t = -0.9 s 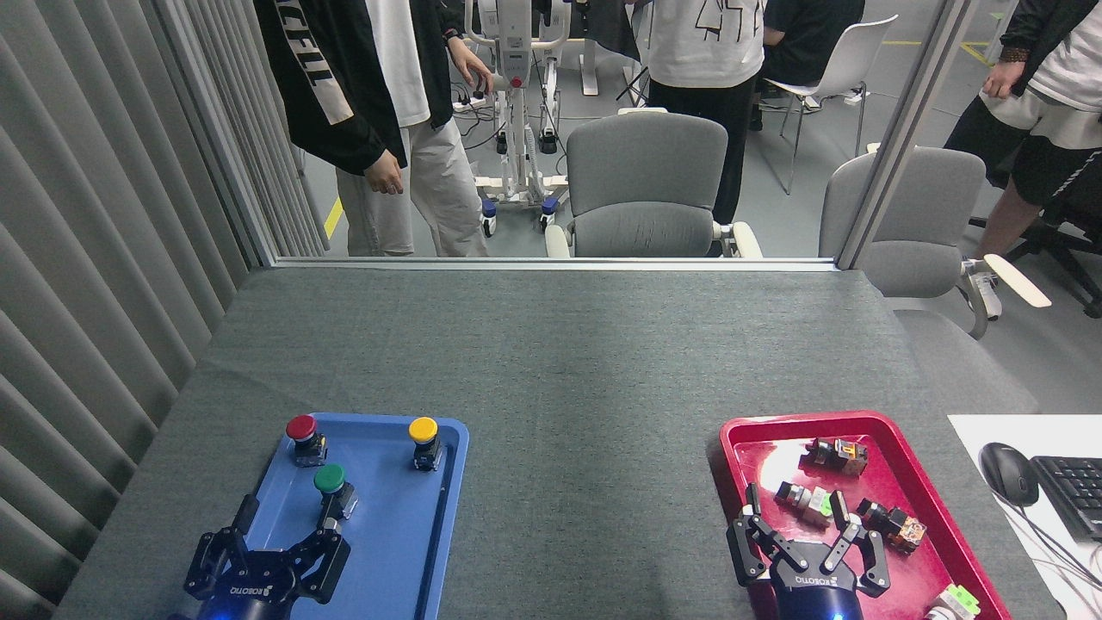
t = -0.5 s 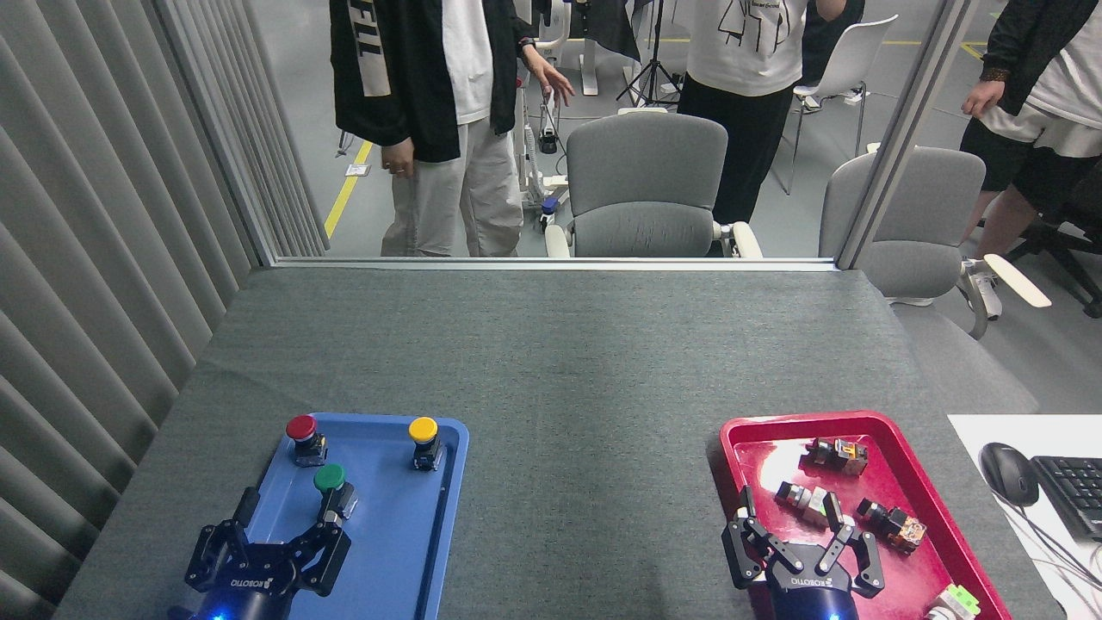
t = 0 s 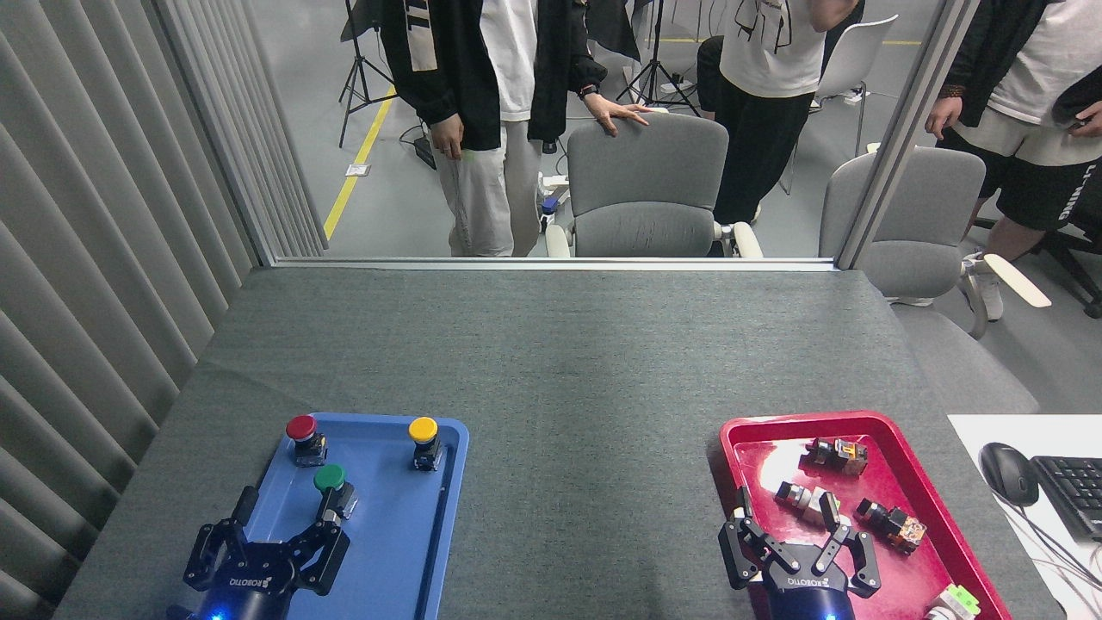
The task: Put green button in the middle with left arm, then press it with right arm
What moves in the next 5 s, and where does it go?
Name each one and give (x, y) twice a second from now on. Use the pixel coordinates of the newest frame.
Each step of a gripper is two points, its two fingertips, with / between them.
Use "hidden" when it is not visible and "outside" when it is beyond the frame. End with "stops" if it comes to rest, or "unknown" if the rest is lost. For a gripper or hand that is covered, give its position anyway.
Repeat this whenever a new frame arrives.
green push button: (334, 491) (334, 491) (334, 491) (334, 491) (334, 491) (335, 488) (438, 467) (590, 495) (582, 509) stops
robot's left gripper: (252, 482)/(326, 482) (253, 483)/(327, 483) (250, 494)/(323, 493) (288, 500)/(351, 504) (305, 479)/(349, 483) (337, 481)/(337, 481) (432, 440)/(432, 440) (605, 484)/(605, 484) (560, 495)/(608, 523) (537, 476)/(593, 508) (345, 471)/(415, 484)
robot's right gripper: (822, 492)/(745, 487) (821, 492)/(744, 488) (820, 492)/(743, 488) (822, 492)/(745, 488) (820, 492)/(743, 487) (819, 491)/(742, 487) (818, 492)/(741, 488) (815, 491)/(739, 488) (813, 491)/(736, 487) (812, 491)/(735, 487) (706, 459)/(684, 461)

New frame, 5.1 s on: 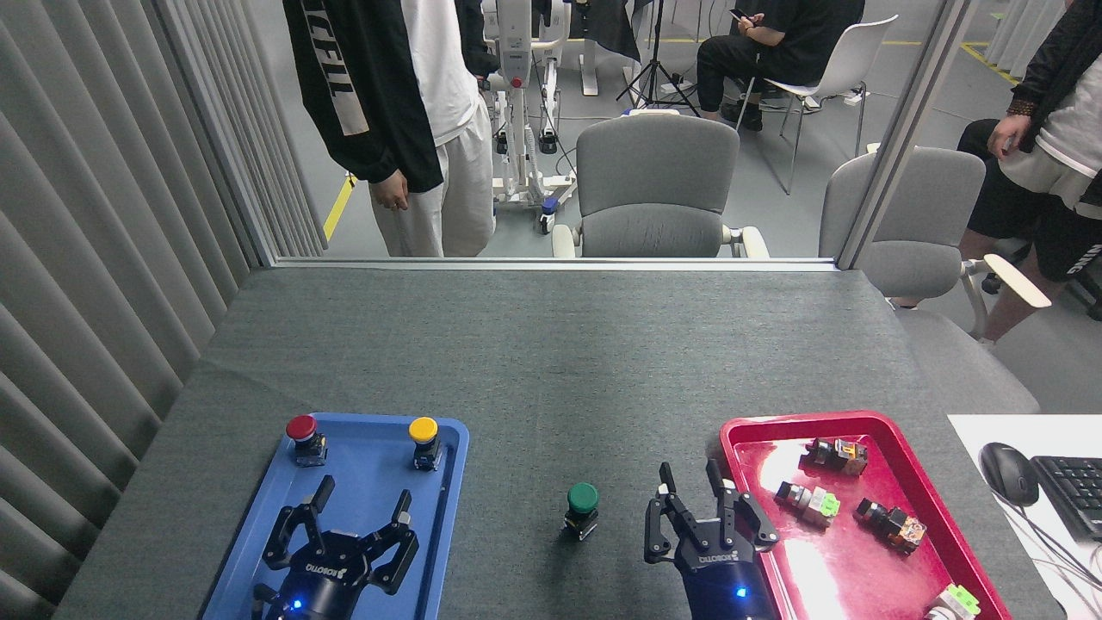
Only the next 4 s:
robot's left gripper: (331, 472)/(402, 484) (277, 491)/(352, 498) (259, 505)/(334, 510) stops
robot's right gripper: (692, 459)/(678, 460) (607, 464)/(607, 464) (587, 481)/(586, 481) (596, 492)/(593, 493) (609, 474)/(592, 478) (684, 443)/(612, 450) (766, 481)/(694, 474) (778, 488)/(704, 488) (785, 489)/(710, 492)

